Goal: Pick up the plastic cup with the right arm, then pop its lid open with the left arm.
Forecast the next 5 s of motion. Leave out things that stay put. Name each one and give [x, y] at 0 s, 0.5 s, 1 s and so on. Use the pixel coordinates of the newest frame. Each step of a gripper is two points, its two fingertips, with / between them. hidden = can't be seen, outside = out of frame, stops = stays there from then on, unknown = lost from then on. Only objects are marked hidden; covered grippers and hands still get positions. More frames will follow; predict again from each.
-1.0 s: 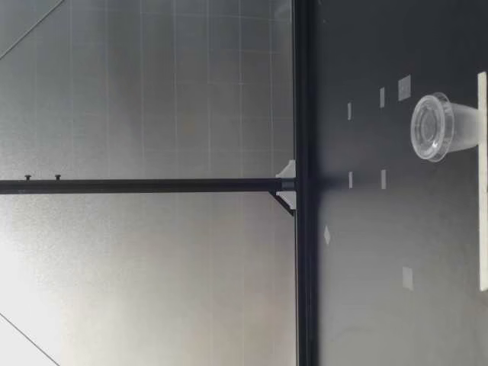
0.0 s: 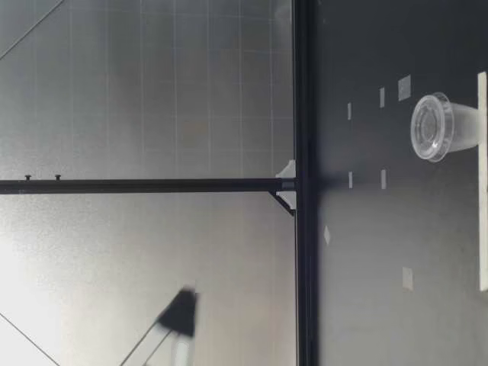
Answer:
clear plastic cup: [448, 127] [448, 127] [448, 127] [448, 127] [448, 127] [447, 128] [445, 131] [445, 131] [445, 132] [324, 126] [218, 132]
clear plastic lid: [432, 127] [432, 127] [432, 127] [432, 127] [432, 127] [430, 130] [430, 137] [433, 141] [437, 146] [311, 137] [200, 138]
left gripper: [188, 289]/[191, 287] [303, 194]/[301, 192] [367, 159]/[363, 157] [408, 144]/[404, 142] [409, 147]/[405, 144] [422, 150]/[416, 148] [420, 154]/[414, 152] [398, 158]/[392, 156] [376, 162]/[370, 161] [209, 210]/[260, 210] [147, 188]/[232, 180]
right gripper: outside outside outside [455, 80]/[435, 83] [468, 86]/[447, 88] [473, 102]/[452, 104] [477, 117]/[455, 118] [476, 123]/[456, 122] [476, 129]/[457, 126] [353, 124]/[335, 125] [243, 137]/[235, 135]

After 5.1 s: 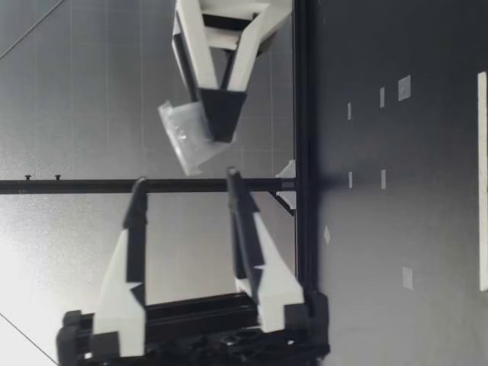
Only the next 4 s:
clear plastic cup: [199, 133] [321, 117] [274, 111] [227, 105] [193, 100] [201, 101] stops
clear plastic lid: [180, 139] [233, 50] hidden hidden hidden hidden hidden hidden hidden
left gripper: [142, 179]/[232, 169] [81, 186]/[174, 171] [118, 203]/[179, 189] [156, 219]/[184, 208] [186, 233]/[188, 223] stops
right gripper: [223, 141]/[218, 137] [357, 124]/[335, 125] [307, 120]/[298, 125] [257, 115]/[261, 125] [219, 112]/[234, 125] [228, 113]/[241, 126] stops

